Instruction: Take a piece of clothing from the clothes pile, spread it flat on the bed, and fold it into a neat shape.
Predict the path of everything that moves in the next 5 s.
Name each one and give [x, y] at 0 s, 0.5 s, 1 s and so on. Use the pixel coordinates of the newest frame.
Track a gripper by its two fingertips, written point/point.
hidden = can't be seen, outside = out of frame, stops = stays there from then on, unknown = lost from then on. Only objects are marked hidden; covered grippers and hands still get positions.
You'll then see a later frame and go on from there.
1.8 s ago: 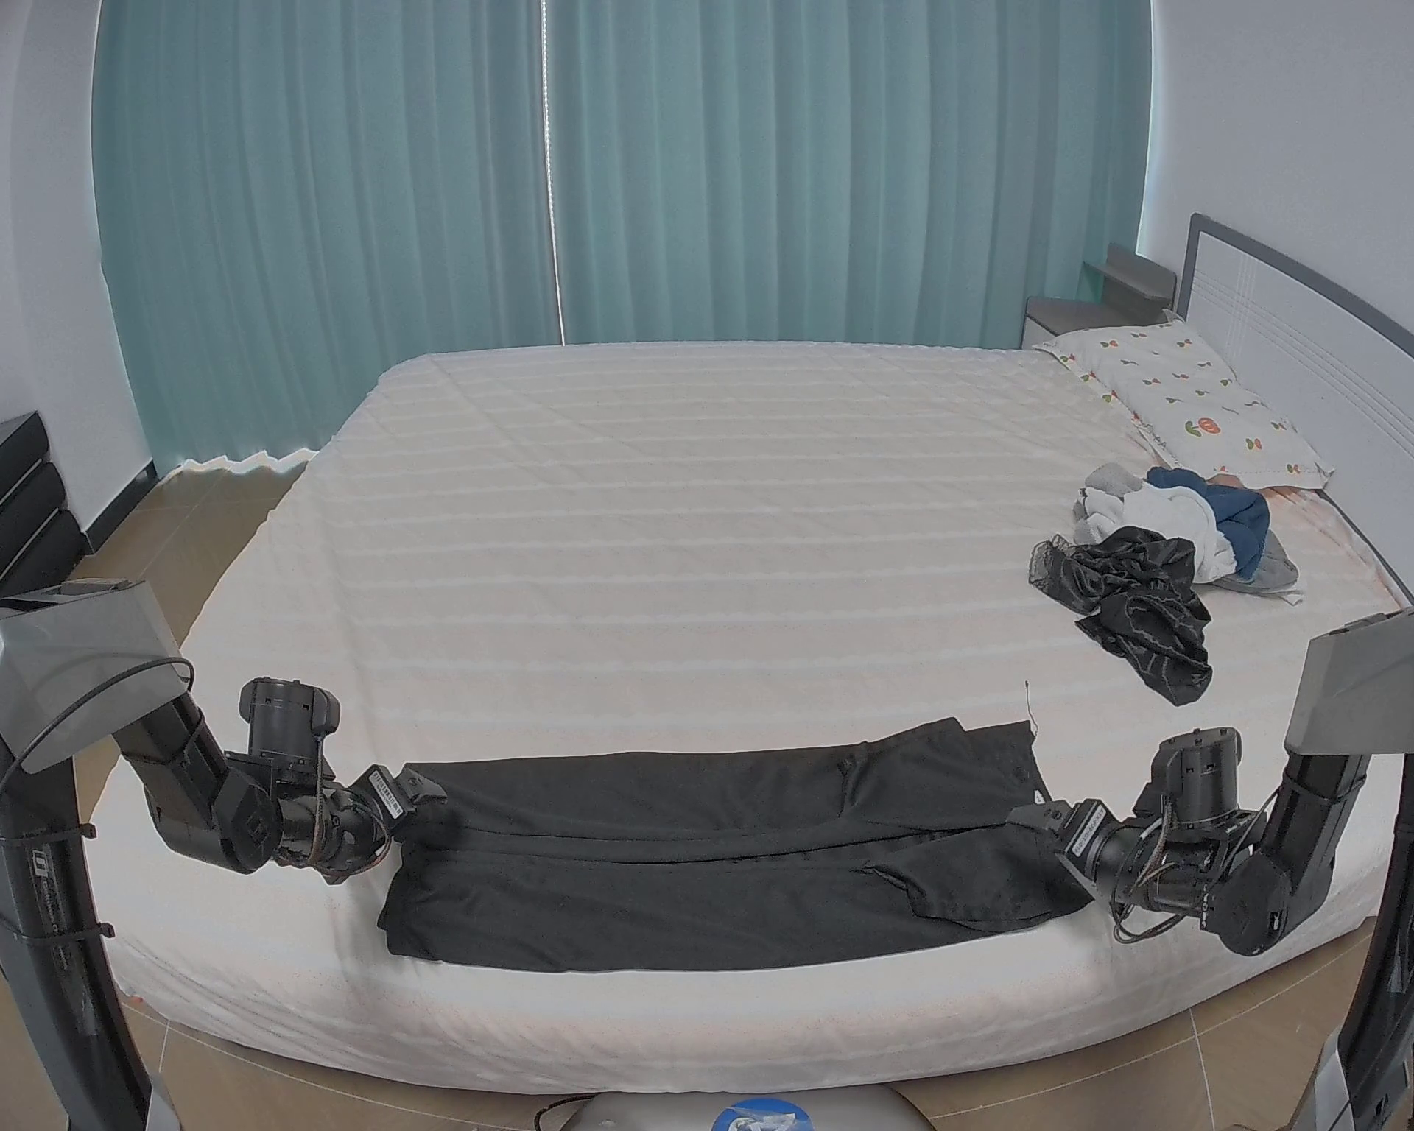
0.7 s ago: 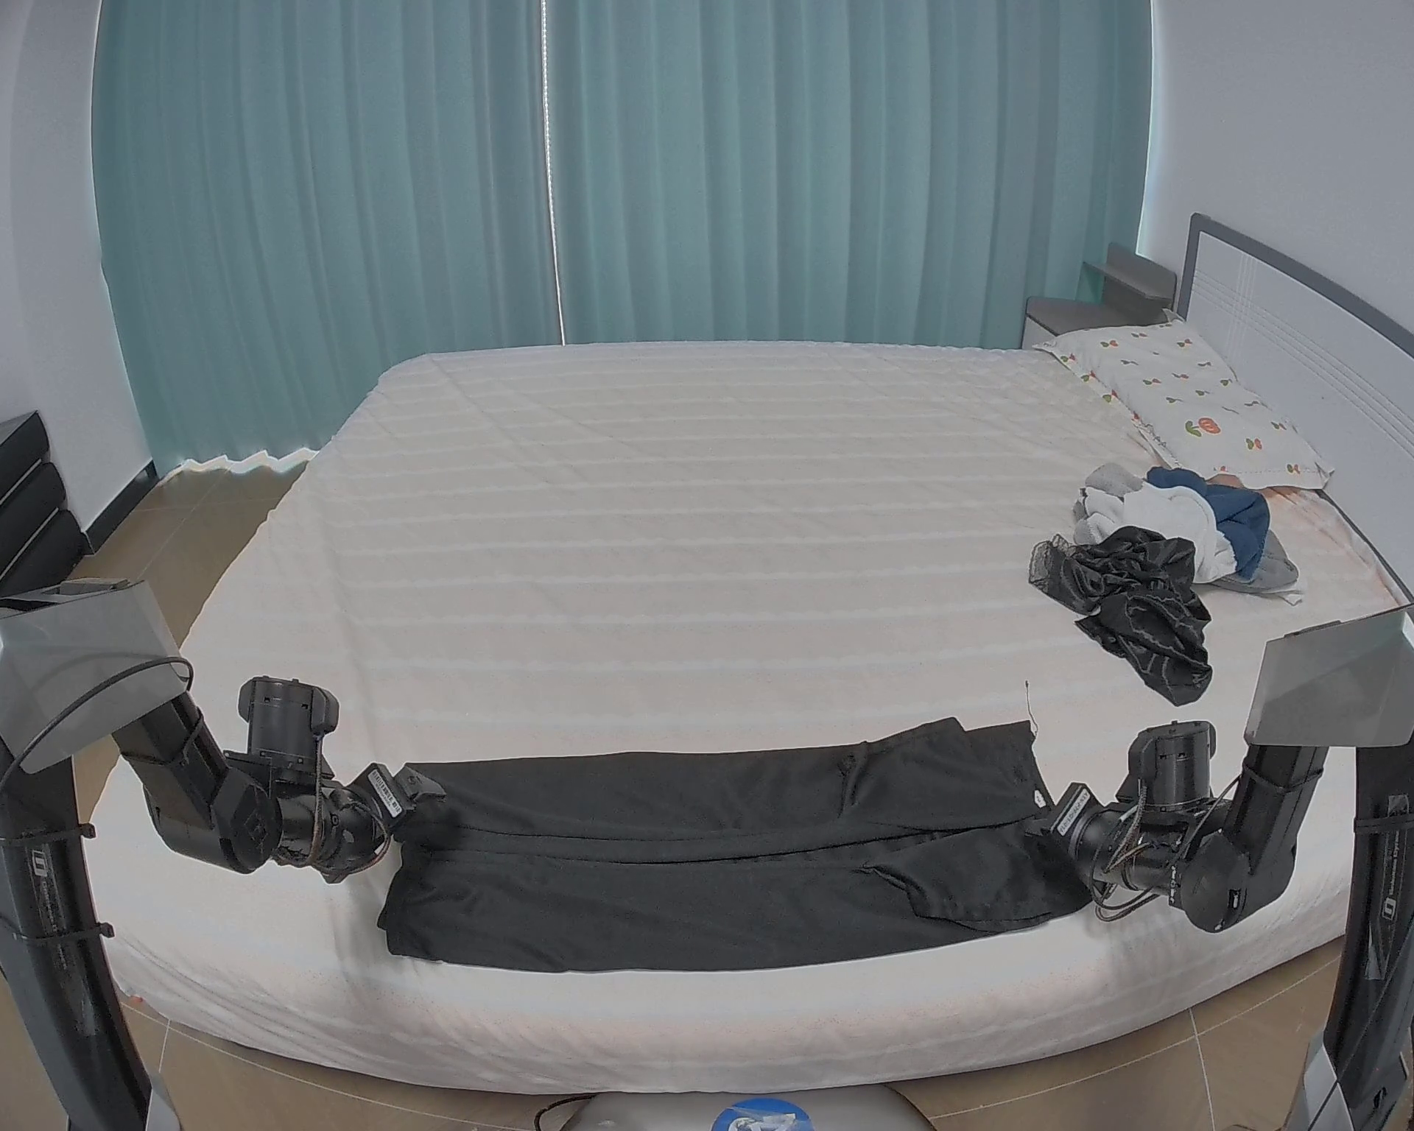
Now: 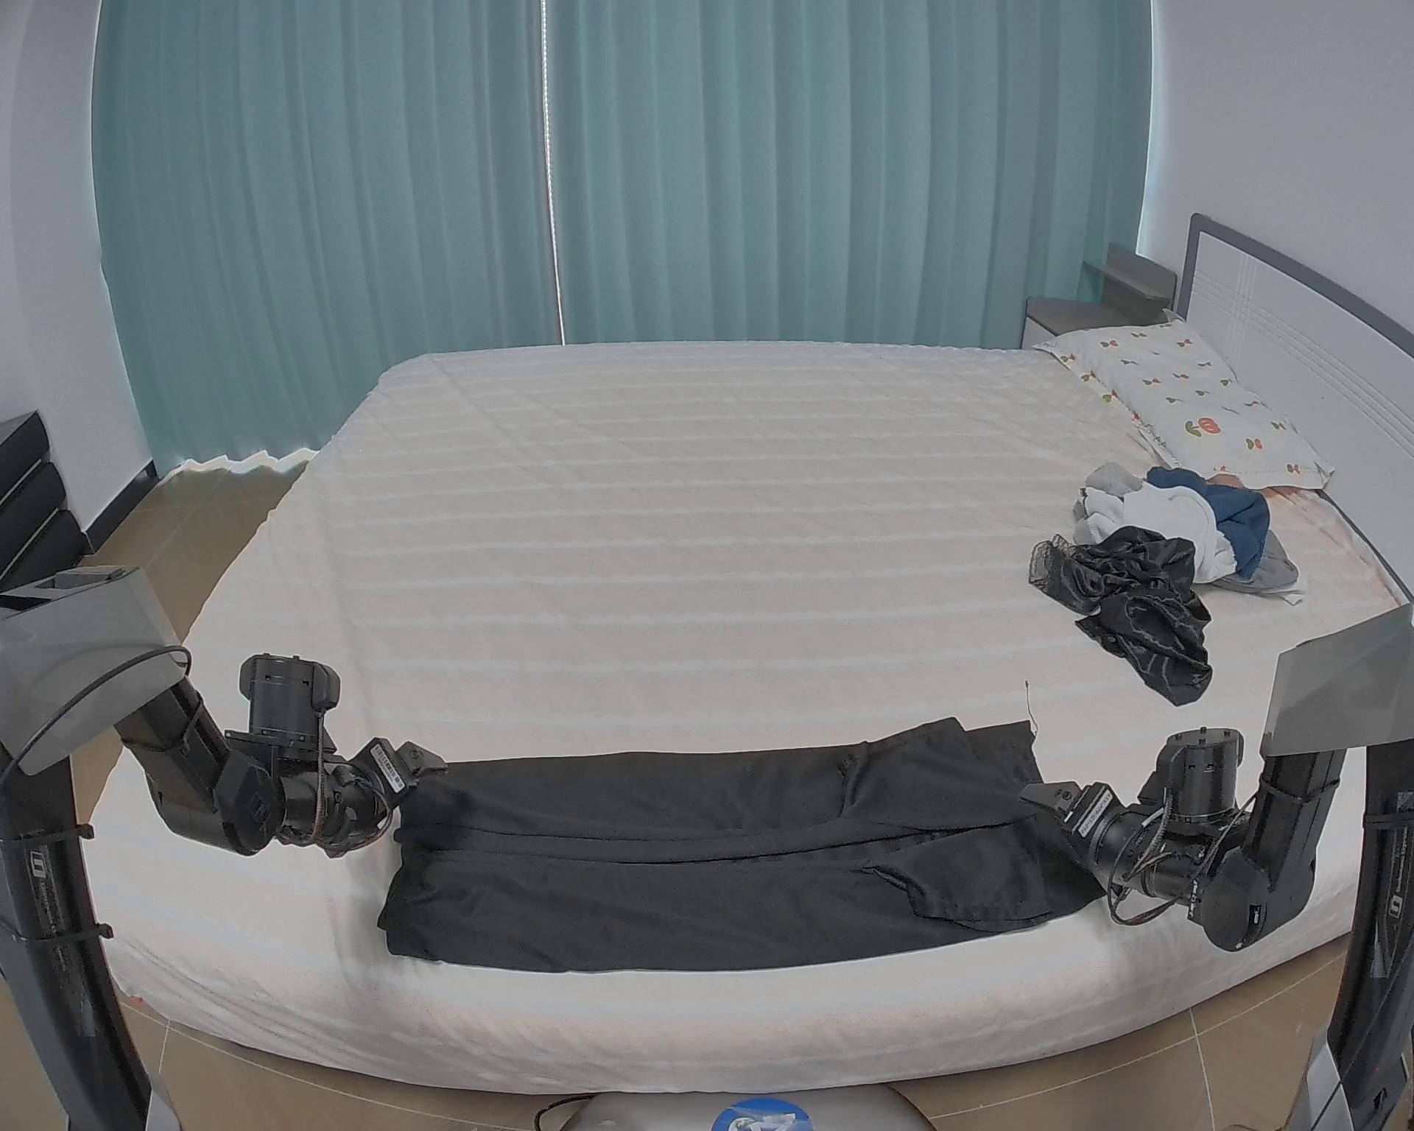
robot's left gripper: [379, 824]/[444, 766] [398, 841]/[474, 802] [406, 850]/[483, 816] [446, 835]/[452, 832] [418, 820]/[424, 817] [403, 832]/[444, 811] [414, 841]/[494, 806] [414, 830]/[495, 796] [417, 829]/[496, 796] [418, 840]/[497, 809] [448, 829]/[455, 826]

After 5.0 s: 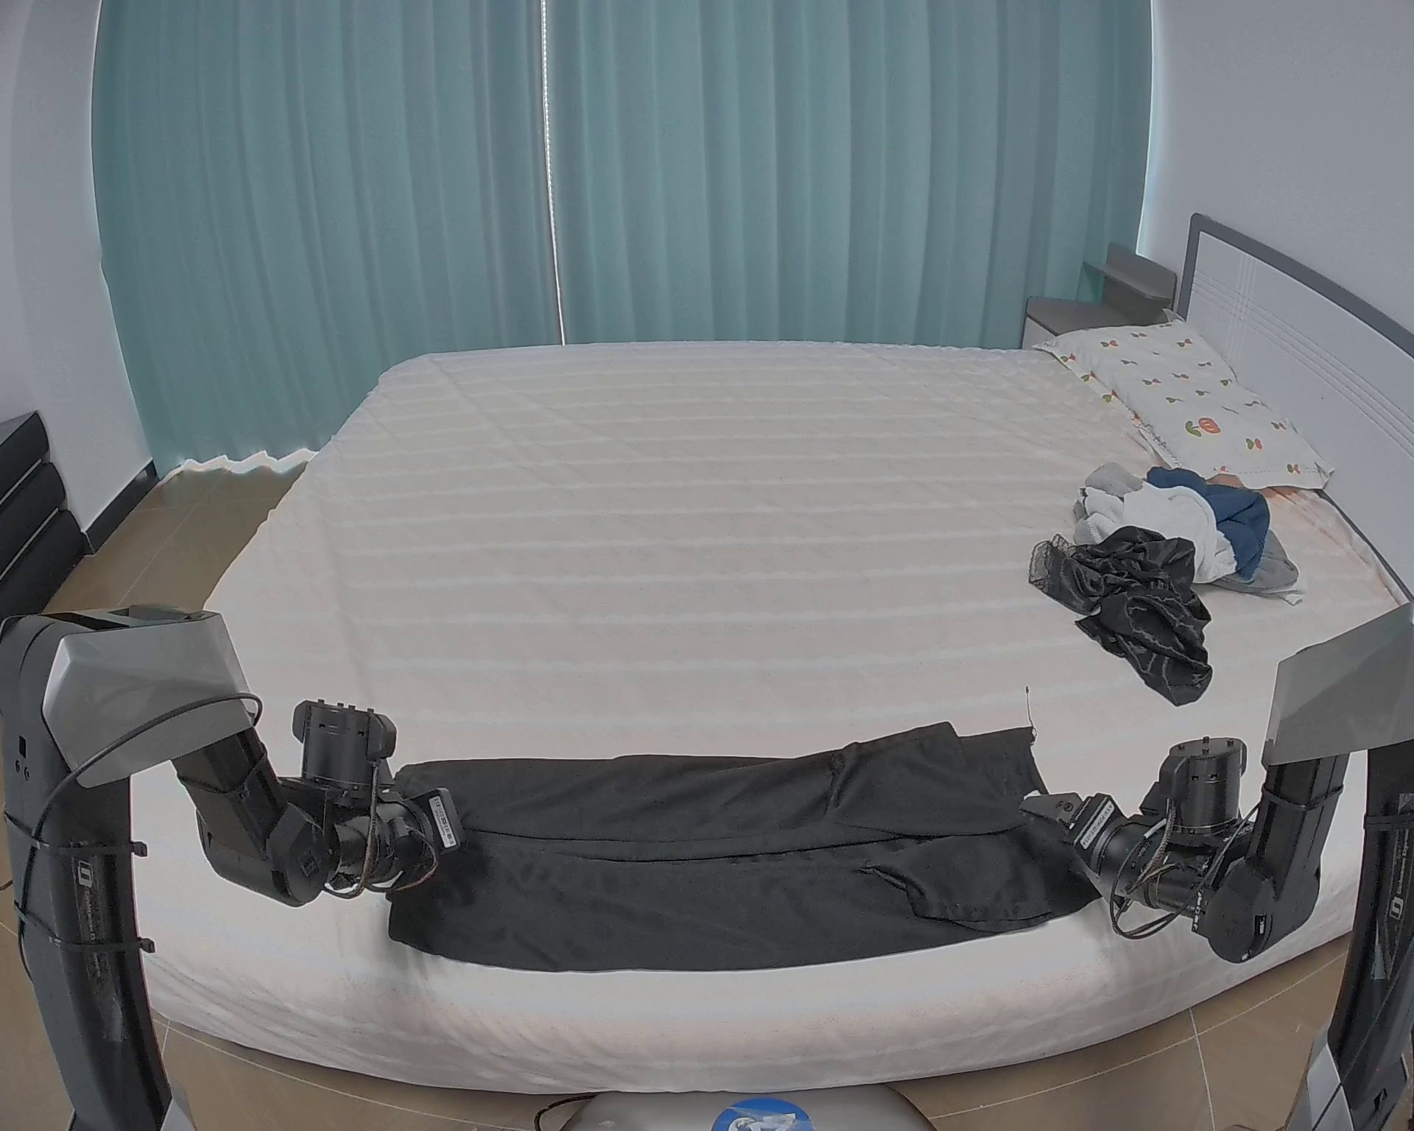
black trousers: [740, 855] [740, 846] [739, 826] [731, 824] [696, 824] [641, 825] [574, 827] [541, 837] [541, 837] [552, 837] [645, 840]
robot's left gripper: [448, 829]/[455, 826] [446, 821]/[453, 819] [449, 801]/[455, 798] [473, 797]/[480, 795] [512, 786]/[519, 783] [565, 765]/[573, 762] [626, 752]/[634, 749] [607, 783]/[691, 741] [515, 771]/[597, 709] [426, 784]/[487, 708] [387, 782]/[439, 700]

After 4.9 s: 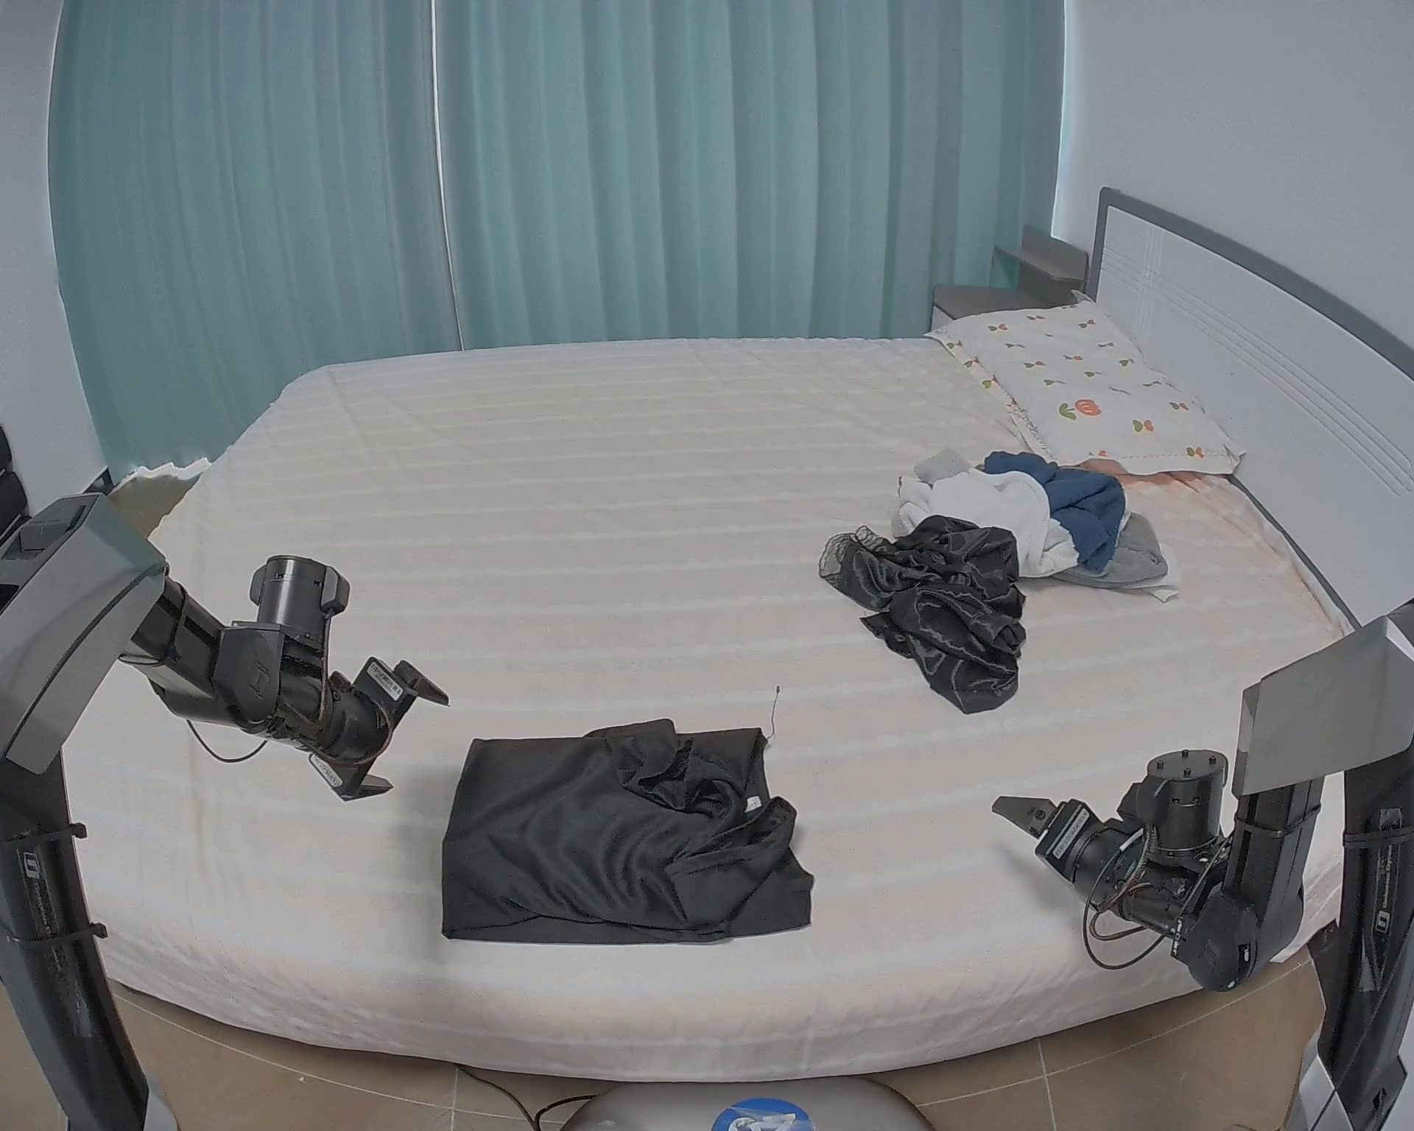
black trousers: [623, 839] [734, 841] [794, 852] [809, 890] stops
robot's left gripper: [388, 781]/[441, 700] [384, 787]/[433, 704] [399, 808]/[451, 724] [406, 814]/[460, 731] stops
robot's right gripper: [1004, 798]/[1056, 851] [974, 776]/[1032, 825] [889, 765]/[957, 809] [819, 771]/[895, 811] [819, 824]/[901, 860] [787, 818]/[873, 848] [855, 737]/[930, 780] [883, 714]/[956, 758] [884, 762]/[930, 779] [946, 759]/[950, 761] [925, 722]/[988, 766]

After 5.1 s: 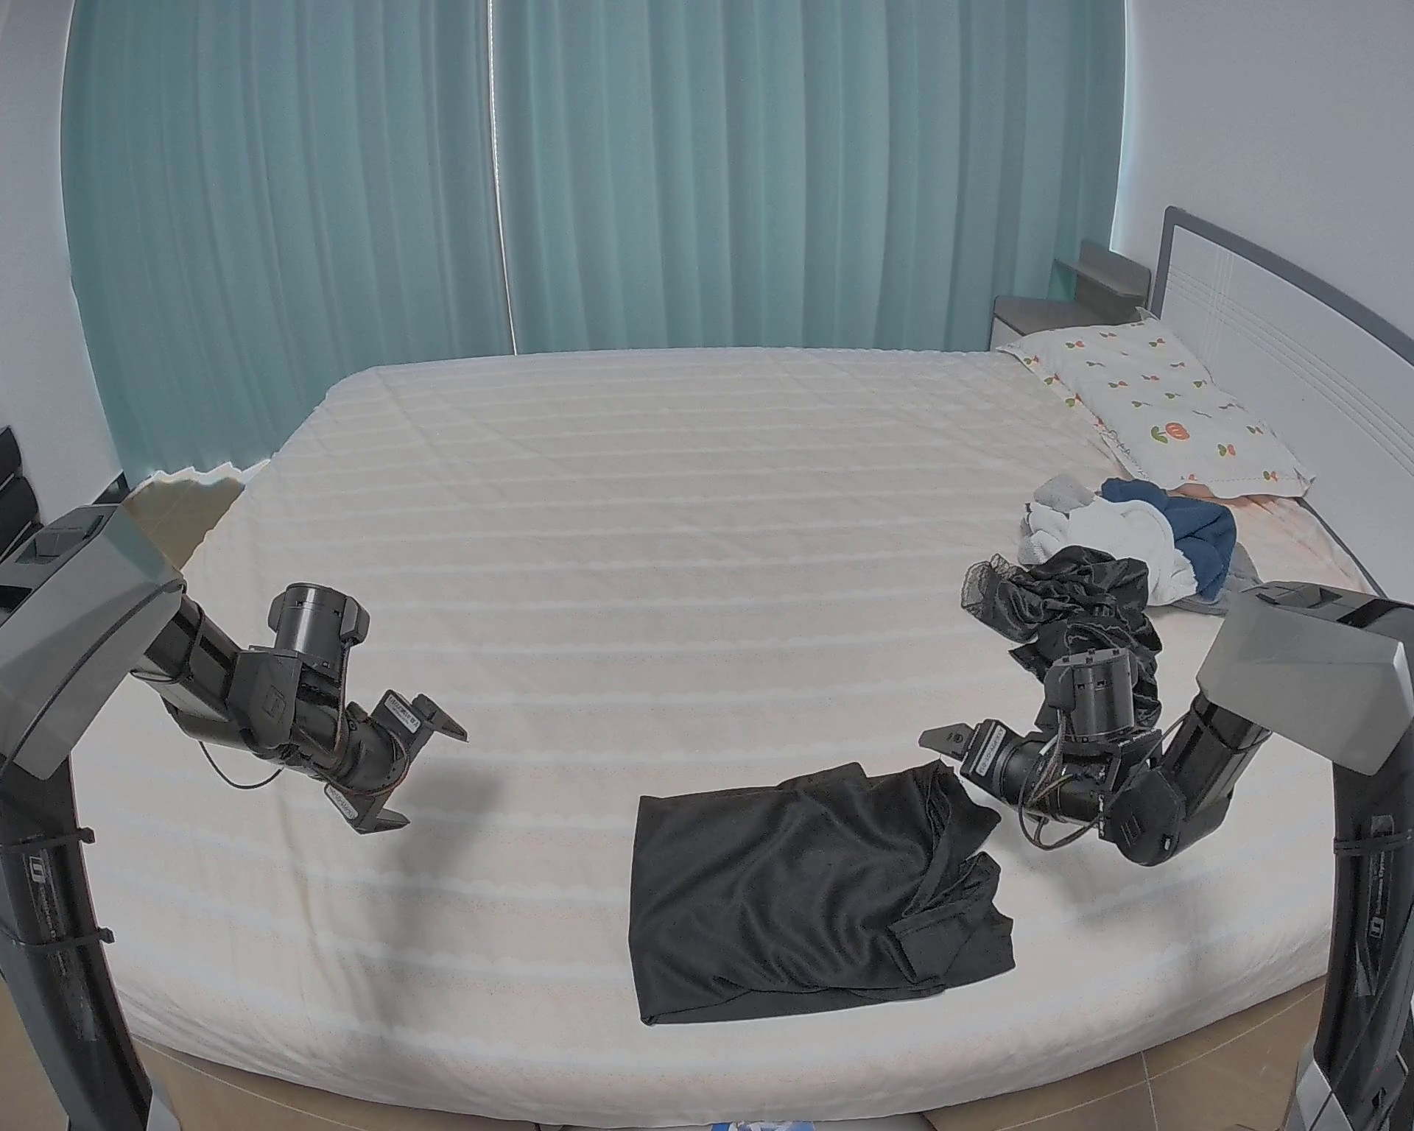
robot's right gripper: [926, 732]/[992, 776] [824, 807]/[905, 852] [844, 883]/[929, 919] [937, 902]/[1017, 941] [842, 862]/[929, 899] [829, 894]/[921, 925] [915, 920]/[1002, 953] [948, 876]/[1026, 917] [927, 767]/[999, 810] [902, 756]/[958, 786] [941, 767]/[946, 770]

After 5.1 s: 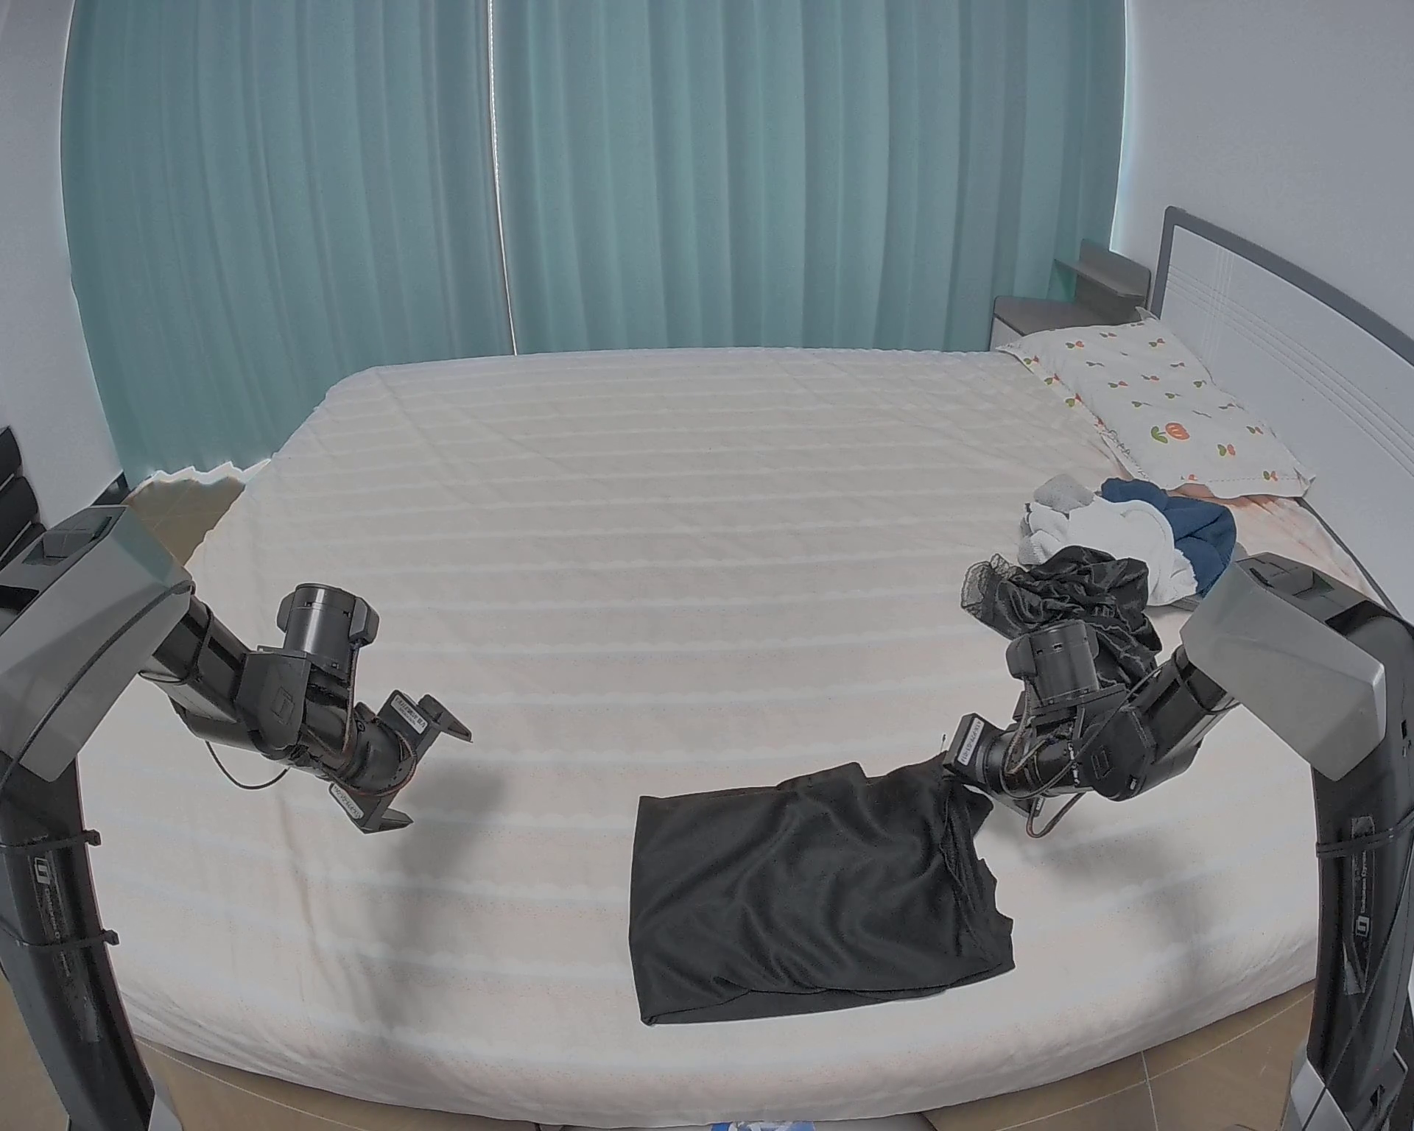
black trousers: [813, 895] [813, 895] [813, 895] [813, 894] [814, 893] [815, 893] [815, 892] [813, 848] stops
robot's right gripper: [951, 766]/[955, 769] [960, 752]/[978, 767] [941, 719]/[999, 775] [911, 728]/[977, 768] [934, 748]/[958, 763] [970, 753]/[974, 757] [948, 730]/[1002, 777] [943, 807]/[1004, 842] [929, 845]/[993, 871] [973, 878]/[977, 880] [996, 888]/[1000, 889]

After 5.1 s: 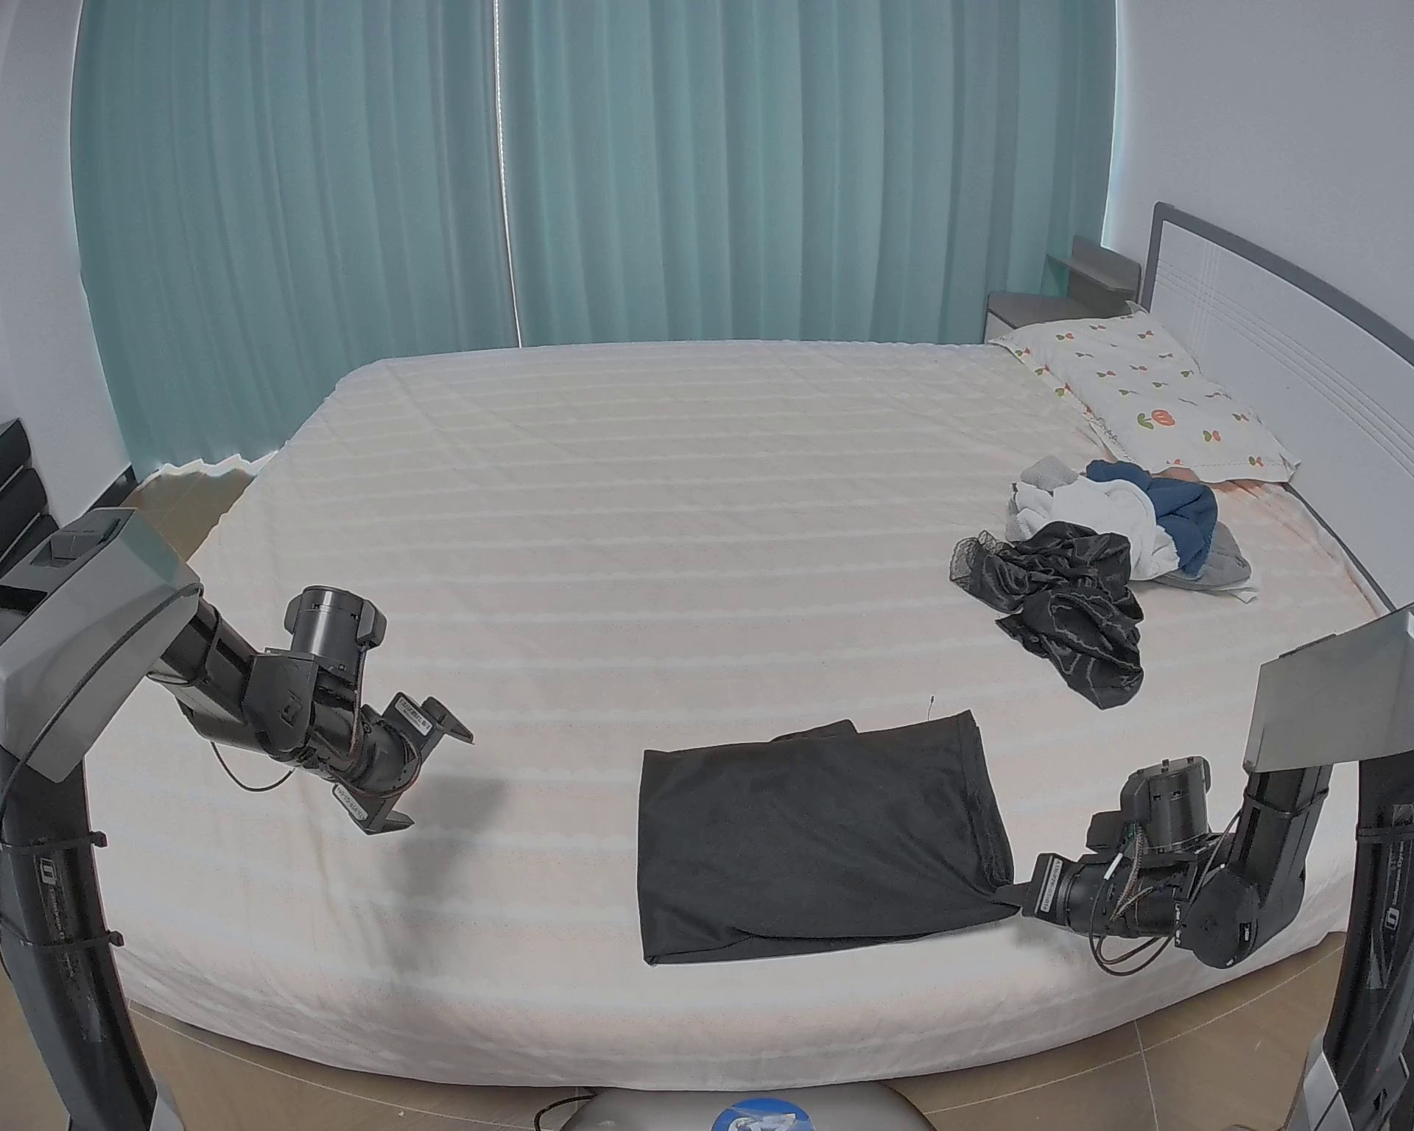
black trousers: [820, 839] [822, 841] [824, 845] [826, 861] [828, 875] [831, 873] [833, 873] [834, 871] [789, 872] [748, 876] [731, 881]
robot's left gripper: [414, 818]/[471, 739] [414, 818]/[471, 739] [414, 814]/[469, 733] [414, 812]/[468, 731] [414, 813]/[468, 733] [415, 815]/[469, 735] [415, 816]/[469, 736] [416, 817]/[471, 737] [450, 835]/[512, 755] [472, 860]/[546, 790] [469, 862]/[555, 814]
robot's right gripper: [1000, 888]/[1004, 890] [1006, 893]/[1011, 895] [977, 796]/[1036, 831] [955, 721]/[1015, 762] [950, 738]/[998, 770] [981, 741]/[984, 744] [985, 738]/[990, 742] [978, 724]/[1031, 778] [1017, 755]/[1065, 811] [1014, 776]/[1061, 832] [1006, 786]/[1054, 841]

